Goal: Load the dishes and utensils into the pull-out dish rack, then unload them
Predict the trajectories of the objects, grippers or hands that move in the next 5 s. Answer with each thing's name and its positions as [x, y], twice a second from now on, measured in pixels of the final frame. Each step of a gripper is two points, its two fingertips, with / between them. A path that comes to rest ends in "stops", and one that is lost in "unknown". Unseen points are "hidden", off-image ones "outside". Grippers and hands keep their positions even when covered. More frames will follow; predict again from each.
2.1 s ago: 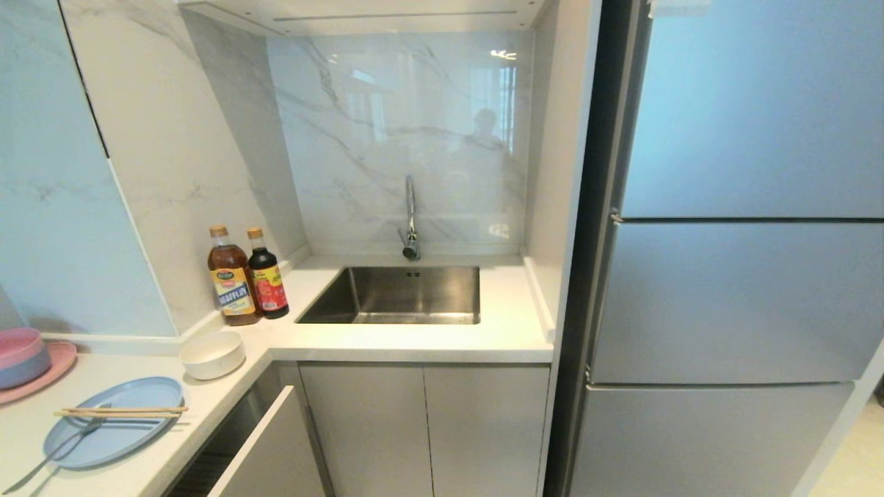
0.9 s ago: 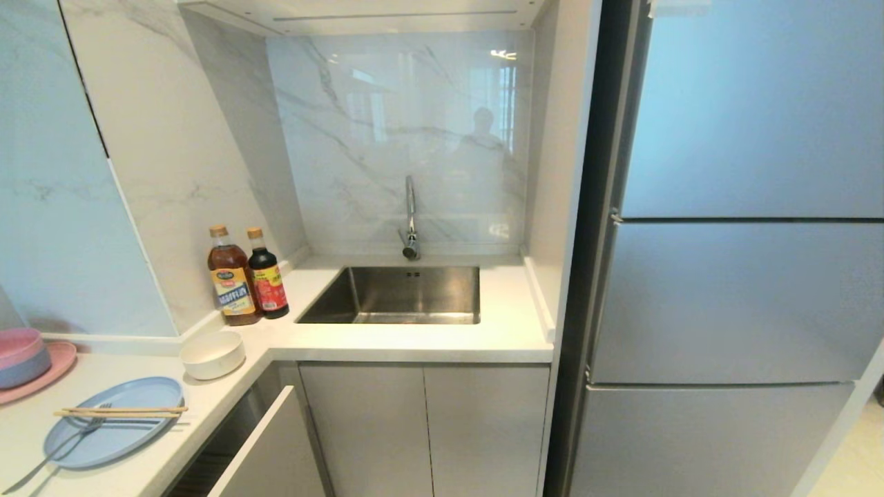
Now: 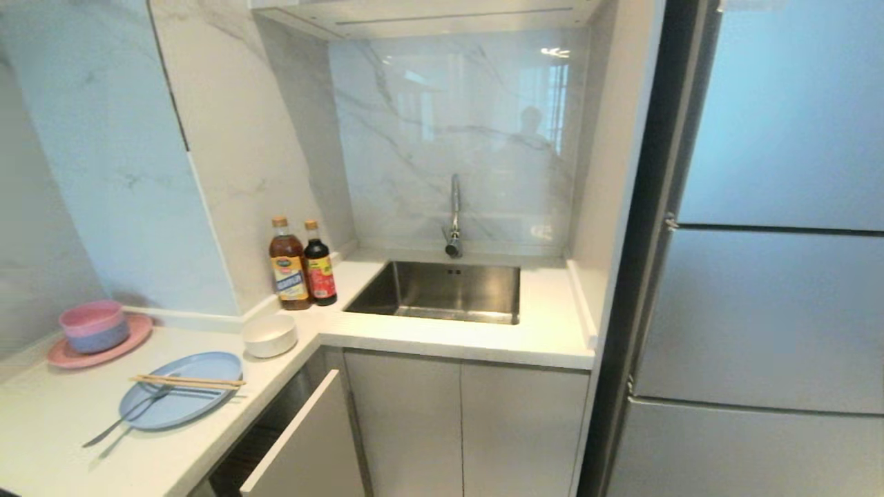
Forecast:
pull-out dish rack with grey front panel: [300, 447] [383, 435] [420, 430] [424, 429] [424, 429] [424, 429] [423, 424] [422, 416] [421, 402] [419, 386] [417, 375]

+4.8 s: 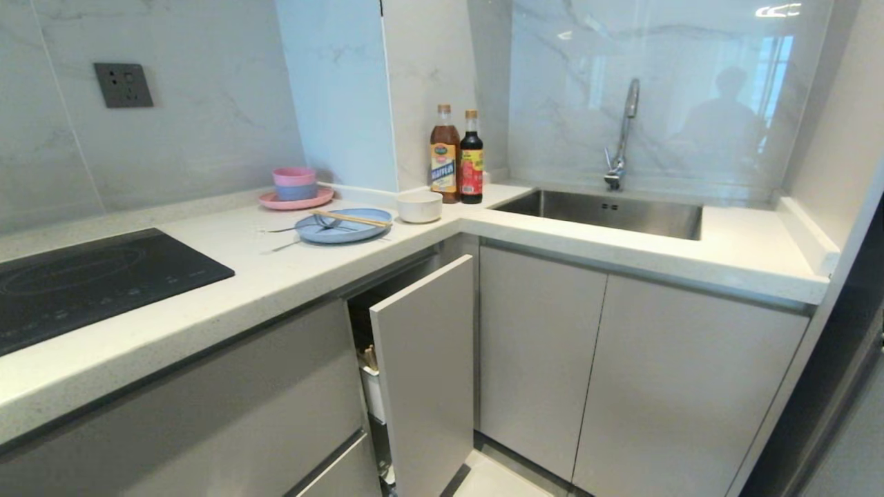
robot's left gripper: outside outside outside outside outside outside outside outside outside [249, 155]/[251, 155] [337, 235]/[338, 235]

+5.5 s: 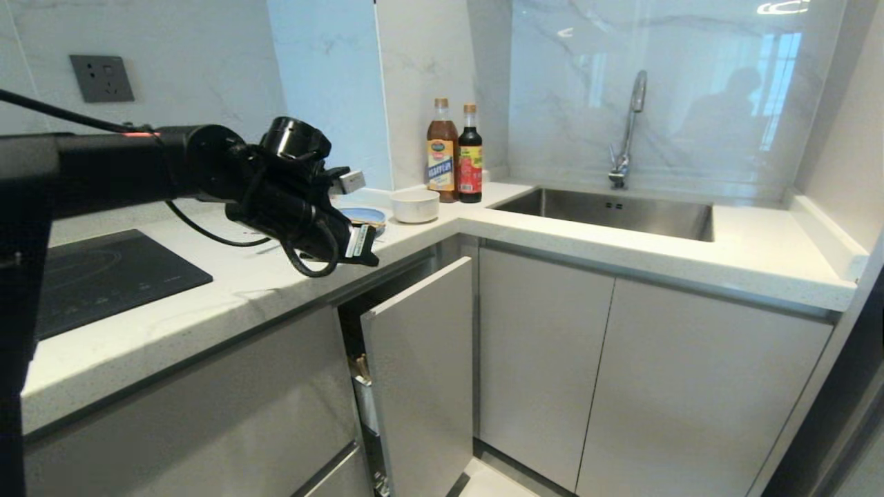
pull-out dish rack with grey front panel: [413, 378] [413, 378] [413, 378] [413, 378] [413, 378] [416, 379] [423, 382] [427, 384] [432, 387] [438, 390] [445, 393]
robot's left gripper: [374, 263]/[375, 263] [385, 275]/[386, 275] [386, 282]/[387, 282] [385, 287]/[386, 287] [386, 293]/[387, 293] [396, 297]/[397, 297] [408, 297]/[408, 297] [418, 300]/[419, 300] [432, 304]/[433, 304] [446, 307]/[447, 308] [464, 314]/[465, 314]

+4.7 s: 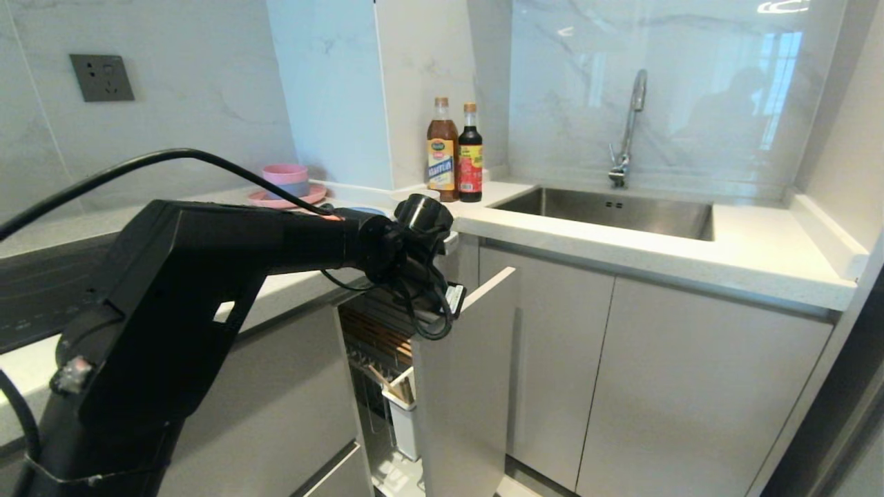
pull-out dish rack with grey front panel: [439, 391] [448, 394] [457, 398] [466, 401] [474, 405] stops
robot's left gripper: [451, 309]/[452, 309] [471, 316]/[472, 317] [494, 323]/[495, 323] [515, 333]/[516, 334] [535, 340]/[536, 340] [547, 347]/[548, 348] [525, 334]/[526, 334] [494, 296]/[495, 296] [446, 231]/[447, 231] [325, 149]/[327, 149] outside

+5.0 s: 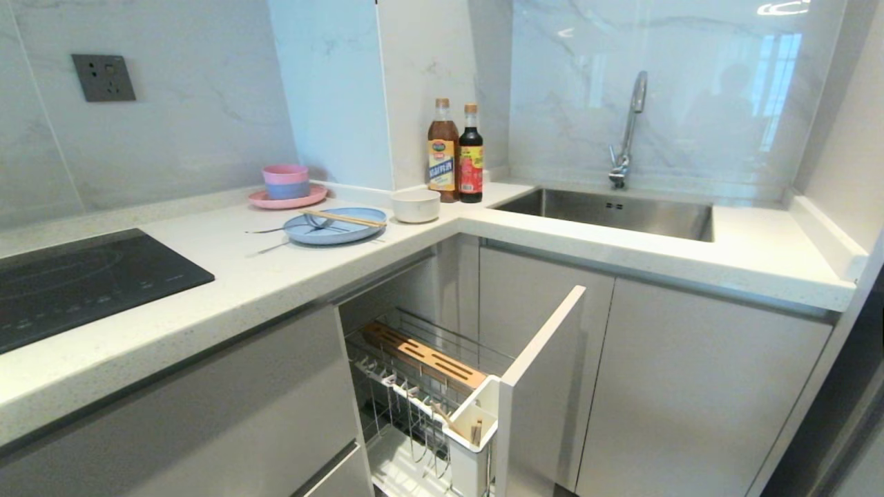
pull-out dish rack with grey front panel: [474, 405] [474, 405] [474, 405] [474, 405] [474, 405] [474, 405] [474, 405] [474, 404] [474, 403] [470, 395] [466, 385]

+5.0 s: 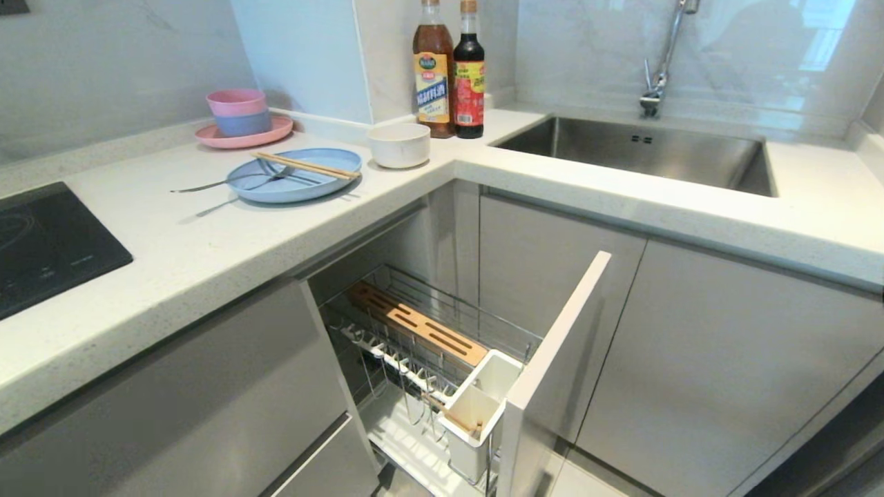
robot's left gripper: outside outside outside outside outside outside outside [185, 28]/[186, 27] [199, 52]/[200, 51] [233, 97]/[235, 97] [219, 121]/[262, 97]

